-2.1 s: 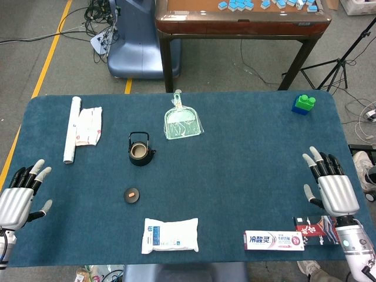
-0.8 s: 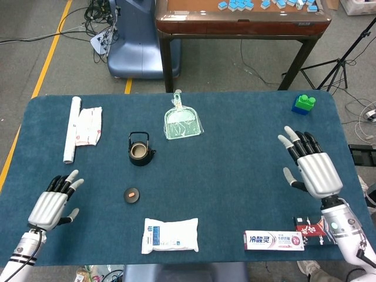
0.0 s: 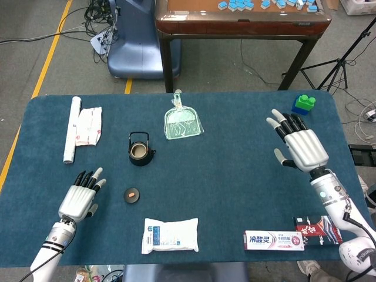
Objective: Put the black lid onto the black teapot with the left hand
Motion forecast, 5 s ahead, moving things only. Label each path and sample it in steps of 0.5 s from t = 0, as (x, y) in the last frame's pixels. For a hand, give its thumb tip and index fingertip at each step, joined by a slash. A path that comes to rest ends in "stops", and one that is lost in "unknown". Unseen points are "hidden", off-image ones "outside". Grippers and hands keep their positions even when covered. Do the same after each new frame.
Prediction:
black teapot lid: (132, 196) (132, 196) (132, 196) (132, 196) (132, 196) (132, 196) (132, 196) (131, 197) (132, 199) (132, 193) (130, 183)
left robot hand: (96, 205)/(105, 180) (107, 206)/(117, 182) (117, 205)/(127, 182) (124, 205)/(134, 183) (127, 206)/(137, 183) (128, 206)/(138, 184) (127, 205)/(137, 184) (127, 206)/(135, 187) (127, 207)/(135, 190) (126, 202)/(134, 183) (124, 192)/(133, 172)
right robot hand: (276, 150)/(268, 119) (269, 142)/(260, 113) (270, 139)/(261, 110) (275, 138)/(266, 108) (278, 138)/(269, 109) (279, 139)/(270, 110) (279, 139)/(270, 110) (279, 139)/(271, 110) (280, 139)/(271, 110) (281, 138)/(272, 109) (281, 136)/(273, 107)

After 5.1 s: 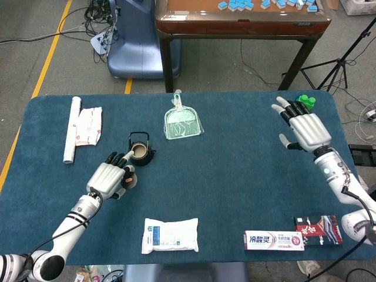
black teapot lid: (129, 180) (137, 172) (144, 165) (147, 156) (148, 150) (147, 146) (143, 145) stops
left robot hand: (124, 190)/(133, 170) (132, 181)/(141, 162) (138, 173)/(148, 155) (141, 165)/(151, 146) (142, 158)/(153, 141) (141, 154)/(151, 137) (137, 153)/(148, 136) stops
right robot hand: (281, 136)/(273, 106) (285, 130)/(278, 101) (288, 125)/(282, 96) (287, 120)/(282, 92) (286, 117)/(281, 88) (285, 115)/(280, 87) (281, 115)/(277, 87) stops

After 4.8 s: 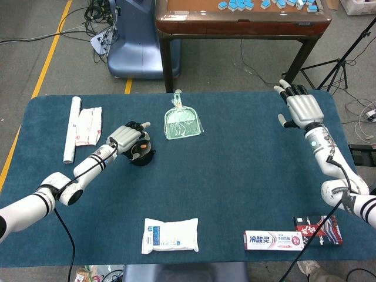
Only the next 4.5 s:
left robot hand: (138, 155)/(149, 138) (137, 155)/(147, 138) (136, 155)/(147, 137) (132, 160)/(142, 142) (132, 167)/(141, 148) (134, 170)/(142, 151) (135, 170)/(143, 151) (121, 171)/(129, 150) (90, 180)/(97, 156) (74, 191)/(79, 166)
right robot hand: (280, 116)/(276, 88) (280, 115)/(276, 87) (279, 115)/(274, 87) (277, 118)/(272, 89) (278, 120)/(273, 92) (281, 122)/(276, 93) (283, 122)/(278, 93) (285, 128)/(280, 98) (296, 151)/(292, 121) (308, 172)/(306, 141)

